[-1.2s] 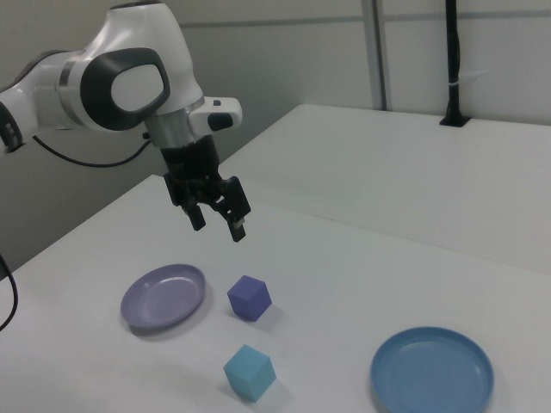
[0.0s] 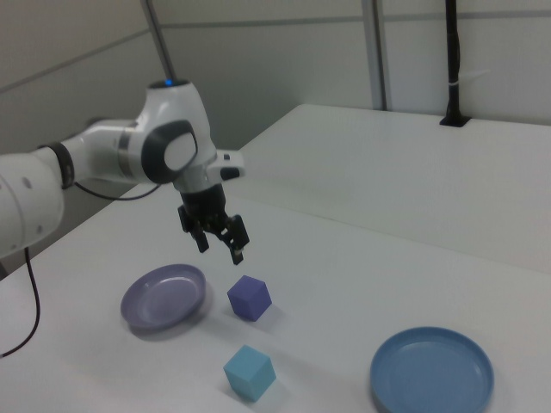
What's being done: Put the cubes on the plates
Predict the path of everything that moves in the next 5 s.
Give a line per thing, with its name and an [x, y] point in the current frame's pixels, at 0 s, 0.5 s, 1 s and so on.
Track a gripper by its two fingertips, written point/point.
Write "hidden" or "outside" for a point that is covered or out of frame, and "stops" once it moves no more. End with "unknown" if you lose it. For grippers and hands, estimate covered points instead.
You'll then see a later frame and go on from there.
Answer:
purple cube: [250, 298] [250, 298] [238, 285] [224, 268] [206, 274] [187, 286] [168, 298] [164, 300] stops
light blue cube: [250, 373] [250, 373] [250, 373] [250, 373] [250, 373] [250, 373] [250, 373] [250, 373] [250, 373] [253, 370] [258, 365]
gripper: [238, 262]/[206, 251] [248, 295]/[220, 285] [257, 313]/[235, 303] [243, 288]/[225, 281] [154, 279]/[136, 276] [163, 288]/[145, 284] [160, 265]/[139, 259] [238, 266]/[207, 262] [264, 332]/[229, 321] [264, 367]/[228, 353] [266, 384]/[234, 372]

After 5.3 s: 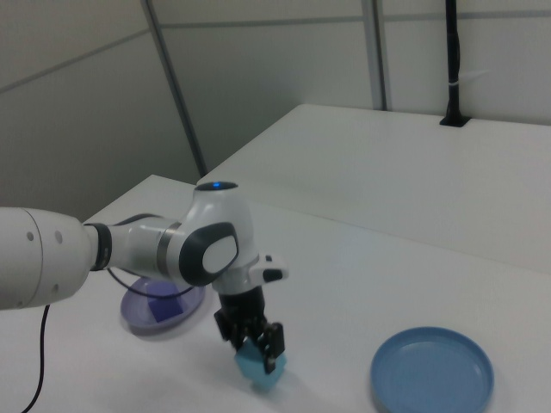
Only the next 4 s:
light blue cube: [261, 361] [362, 356] [421, 355] [425, 357] [429, 359] stops
gripper: [270, 372]/[246, 363] [379, 330]/[351, 317] [436, 370]/[407, 355] [441, 358]/[399, 337] [358, 294]/[325, 273] [256, 235]/[228, 220] [219, 234]/[192, 220] [215, 226]/[185, 211] [213, 229]/[183, 214]

